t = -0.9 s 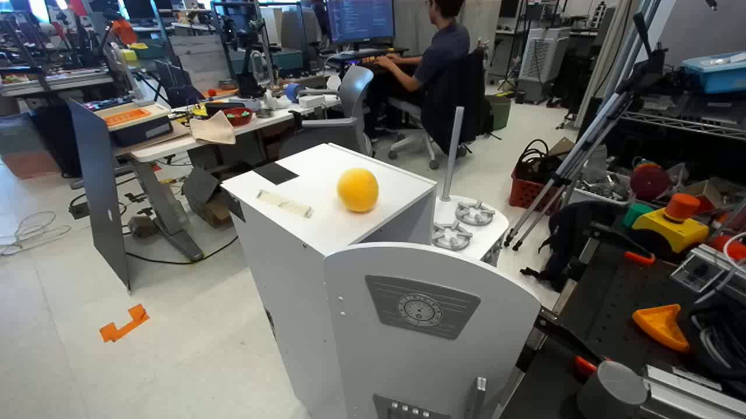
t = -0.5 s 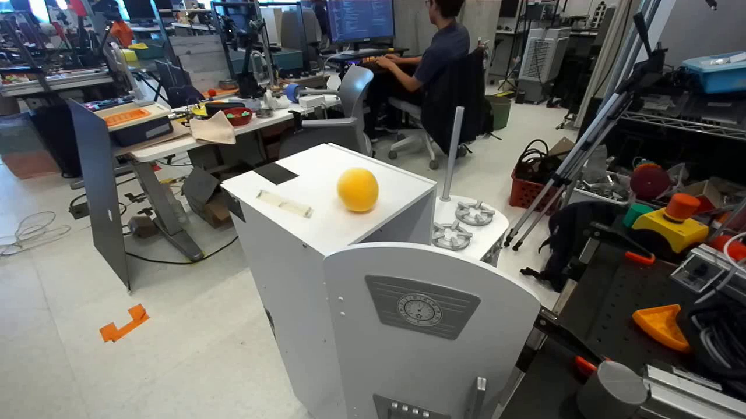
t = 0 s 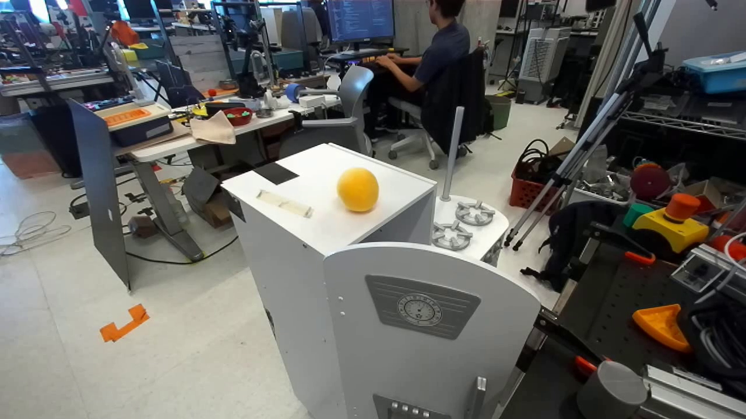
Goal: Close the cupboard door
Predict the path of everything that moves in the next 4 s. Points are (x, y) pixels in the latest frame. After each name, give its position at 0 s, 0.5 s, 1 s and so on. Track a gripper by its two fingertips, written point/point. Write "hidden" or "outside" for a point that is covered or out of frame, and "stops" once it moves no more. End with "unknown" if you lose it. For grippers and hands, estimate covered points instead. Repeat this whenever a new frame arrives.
grey arched cupboard door: (424, 340) (424, 340) (424, 340) (424, 340) (420, 324) (400, 297) (395, 293) (390, 289) (386, 286)
gripper: (604, 4)/outside (582, 125)/(547, 125) (559, 216)/(501, 242) (531, 259)/(465, 294) (507, 231)/(444, 264) (492, 194)/(435, 223) (478, 165)/(427, 191) (485, 148)/(432, 175) (511, 111)/(453, 139)

